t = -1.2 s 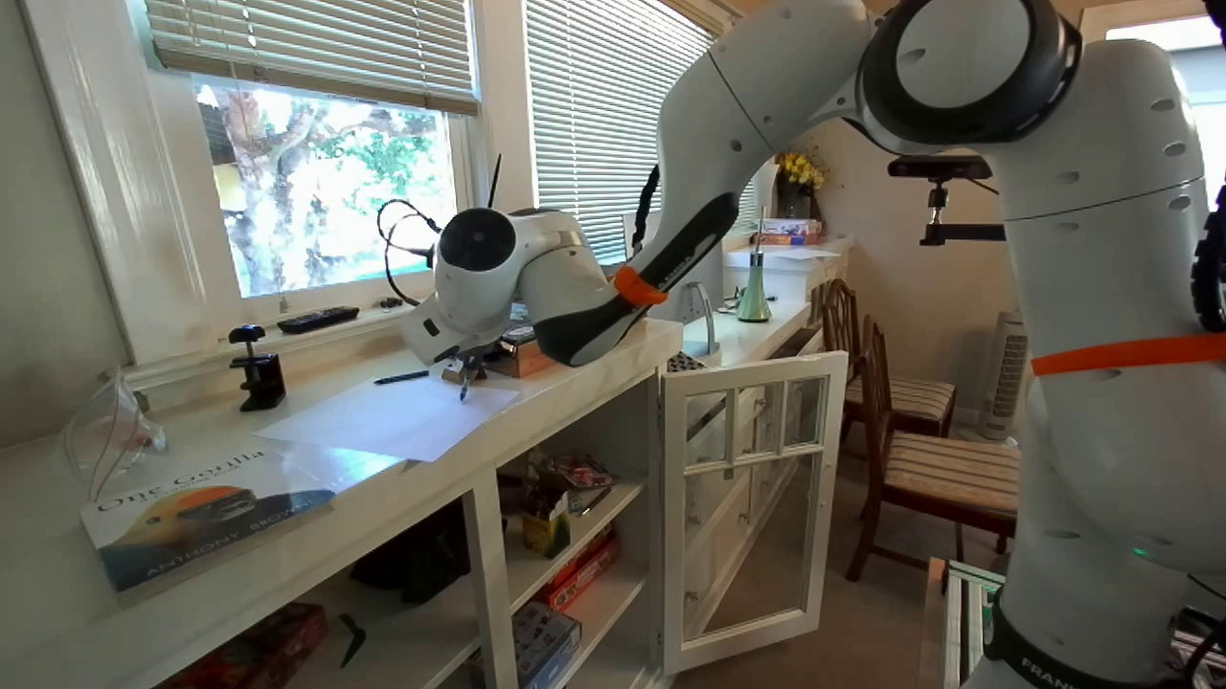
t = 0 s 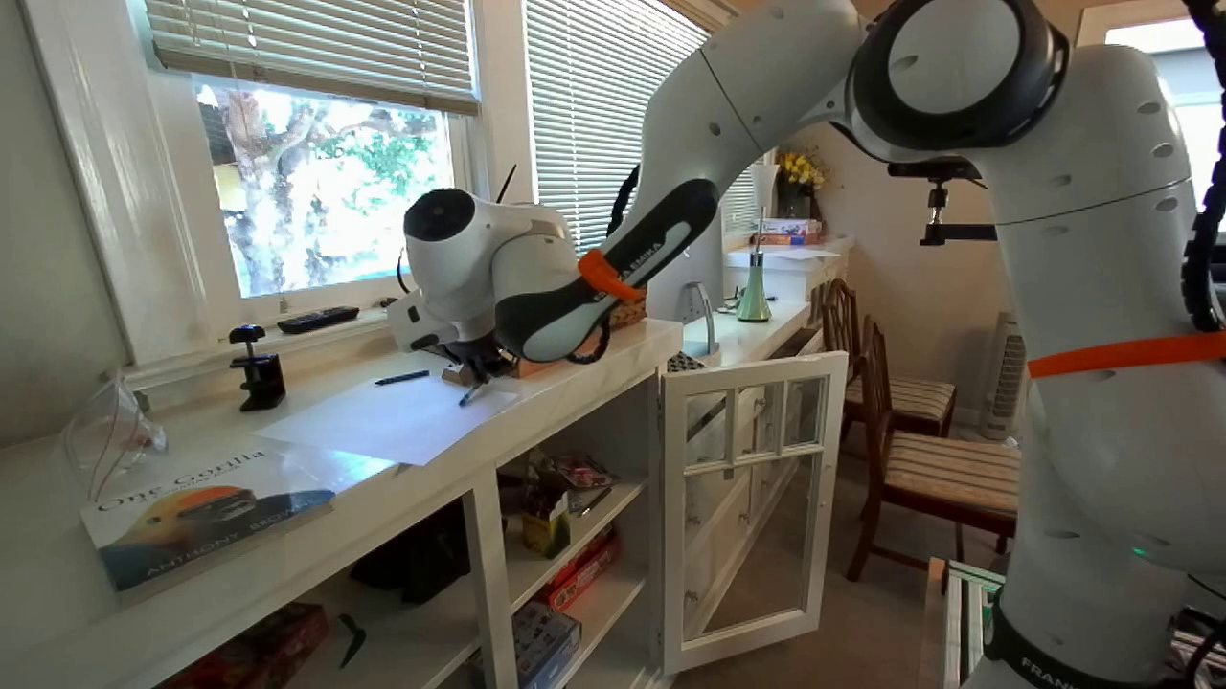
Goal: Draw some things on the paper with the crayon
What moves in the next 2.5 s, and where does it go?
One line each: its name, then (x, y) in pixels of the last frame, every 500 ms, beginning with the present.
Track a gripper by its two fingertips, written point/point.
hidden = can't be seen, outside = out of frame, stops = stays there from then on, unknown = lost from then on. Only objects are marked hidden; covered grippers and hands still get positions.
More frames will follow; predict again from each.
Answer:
gripper: (479, 375)/(485, 376) (471, 377)/(480, 381) (451, 364)/(484, 384) (459, 326)/(486, 355) (488, 297)/(497, 322) (491, 295)/(475, 315)

